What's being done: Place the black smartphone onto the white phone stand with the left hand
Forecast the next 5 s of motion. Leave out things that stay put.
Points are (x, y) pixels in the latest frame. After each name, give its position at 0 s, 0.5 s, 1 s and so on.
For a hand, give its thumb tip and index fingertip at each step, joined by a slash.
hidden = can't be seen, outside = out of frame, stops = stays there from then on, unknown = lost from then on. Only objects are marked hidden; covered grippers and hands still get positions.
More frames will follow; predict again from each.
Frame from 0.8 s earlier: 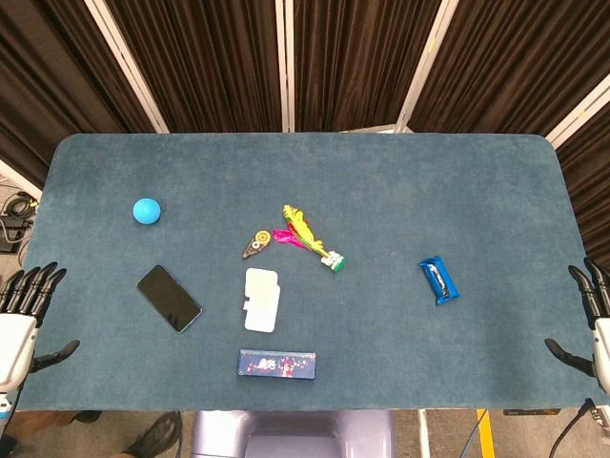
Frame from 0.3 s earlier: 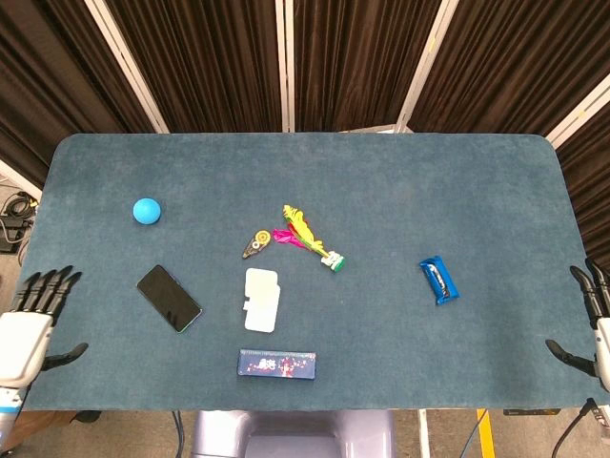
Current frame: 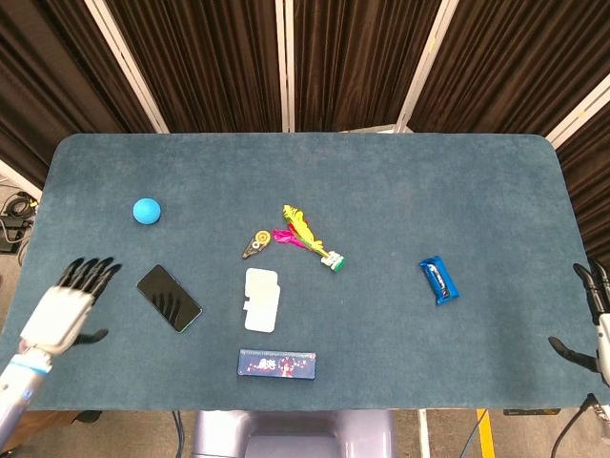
black smartphone: (169, 299) (169, 299) (169, 299) (170, 298) (168, 294) (170, 274) (205, 262) (238, 265) (256, 271) (259, 274) (260, 275)
left robot hand: (107, 331)/(121, 265) (135, 310)/(155, 267) (150, 314)/(178, 275) (157, 315)/(188, 282) (156, 313)/(185, 281) (161, 295)/(189, 268) (197, 284)/(229, 269) (227, 284)/(263, 281) (241, 286)/(280, 292) (243, 289)/(281, 298) (243, 290)/(293, 299)
right robot hand: (550, 339)/(575, 265) (551, 336)/(576, 263) (551, 335)/(575, 263) (551, 335)/(575, 262) (551, 335)/(575, 262) (553, 335)/(578, 262) (559, 335)/(587, 263) (564, 334)/(594, 263) (567, 332)/(598, 261) (569, 332)/(601, 260) (570, 332)/(603, 260)

